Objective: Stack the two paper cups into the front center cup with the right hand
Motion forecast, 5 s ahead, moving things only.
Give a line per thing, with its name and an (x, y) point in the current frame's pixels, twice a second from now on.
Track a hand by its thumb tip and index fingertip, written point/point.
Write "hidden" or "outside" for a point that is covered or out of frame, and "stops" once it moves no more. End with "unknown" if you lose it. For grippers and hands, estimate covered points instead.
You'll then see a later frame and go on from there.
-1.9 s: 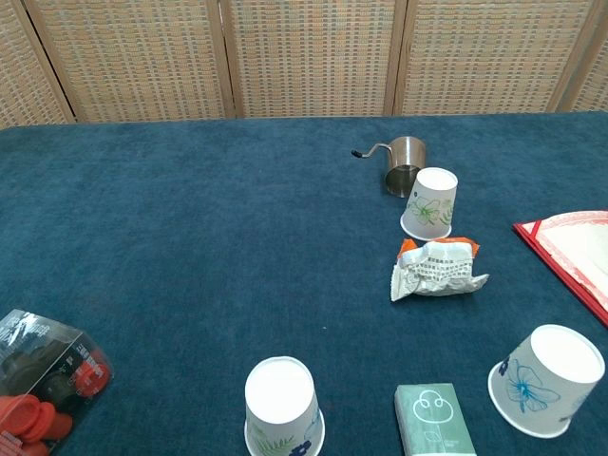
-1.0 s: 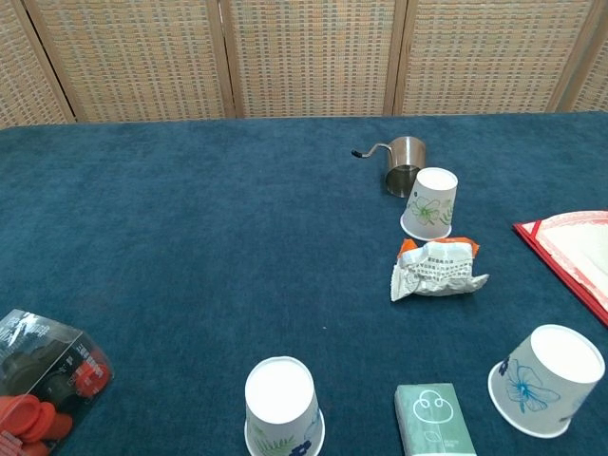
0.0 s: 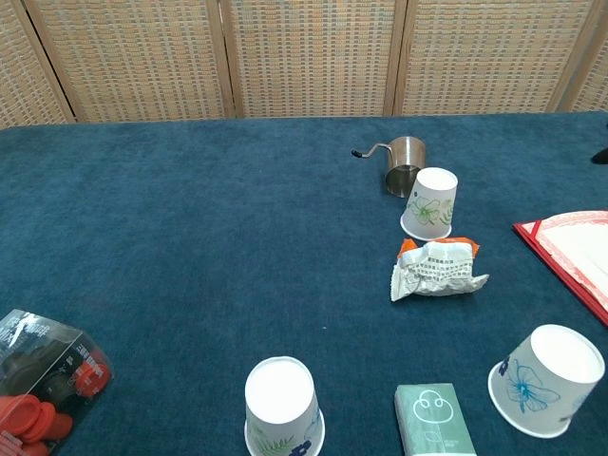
paper cup with blue flower: (545, 381) (545, 381) (545, 381) (545, 381) (545, 381) (545, 381) (546, 381) (541, 370) (502, 321) (438, 292) (404, 291)
black and silver robot hand: (606, 280)/(593, 160) (590, 347)/(523, 218) (575, 391)/(506, 264) (555, 408)/(489, 289) (567, 405)/(506, 297) (567, 403)/(513, 307) (566, 405)/(524, 325) (559, 394)/(528, 325) (520, 345)/(489, 274) (455, 315)/(426, 242) (420, 314)/(392, 238)

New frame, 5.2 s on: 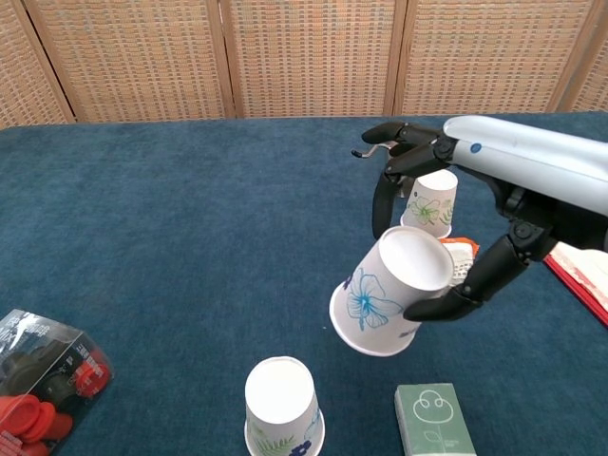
paper cup with blue flower: (390, 291) (369, 299) (347, 314) (338, 325) (327, 338) (312, 353) (298, 362) (286, 378) (281, 401) (283, 407) (283, 407)
black and silver robot hand: (406, 313)/(379, 237) (383, 324)/(357, 243) (360, 341)/(334, 256) (350, 354)/(324, 268) (339, 370)/(313, 281) (323, 385)/(298, 295) (308, 395)/(284, 305) (297, 399)/(267, 299) (309, 379)/(268, 267) (396, 285)/(360, 190) (464, 198)/(438, 125)

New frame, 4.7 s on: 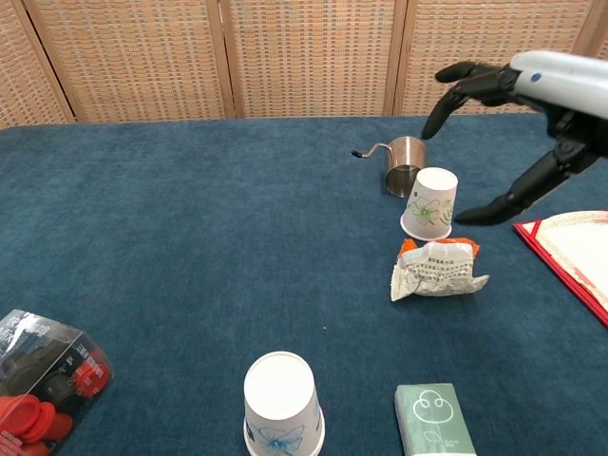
paper cup with green flower: (429, 204) (429, 204) (429, 204) (429, 204) (429, 204) (429, 205) (429, 203) (402, 193) (334, 187) (281, 233) (288, 259)
black and silver robot hand: (456, 219)/(426, 136) (469, 184)/(446, 118) (463, 172)/(446, 118) (450, 181)/(435, 132) (445, 194)/(430, 147) (442, 206)/(429, 162) (438, 209)/(430, 168) (410, 198)/(402, 154) (346, 194)/(331, 141) (298, 242)/(273, 180) (311, 267)/(276, 200)

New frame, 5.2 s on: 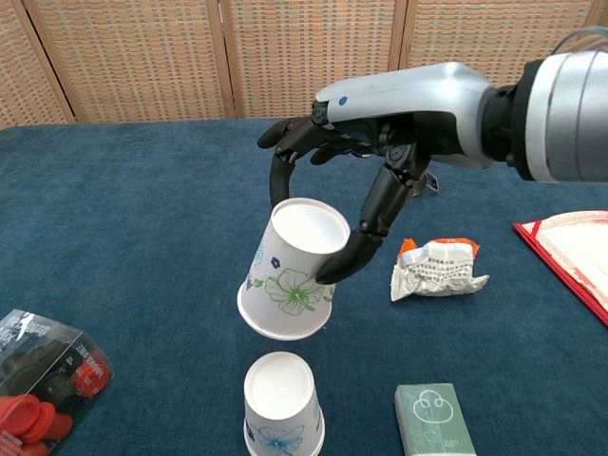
paper cup with green flower: (293, 270) (312, 290) (323, 310) (323, 332) (312, 341) (310, 358) (295, 355) (283, 390) (282, 403) stops
black and silver robot hand: (318, 278)/(280, 209) (342, 303)/(299, 229) (356, 327)/(310, 248) (356, 351)/(311, 270) (343, 363)/(300, 280) (339, 383)/(296, 299) (324, 379)/(284, 297) (318, 384)/(264, 292) (365, 318)/(315, 238) (564, 202)/(522, 94) outside

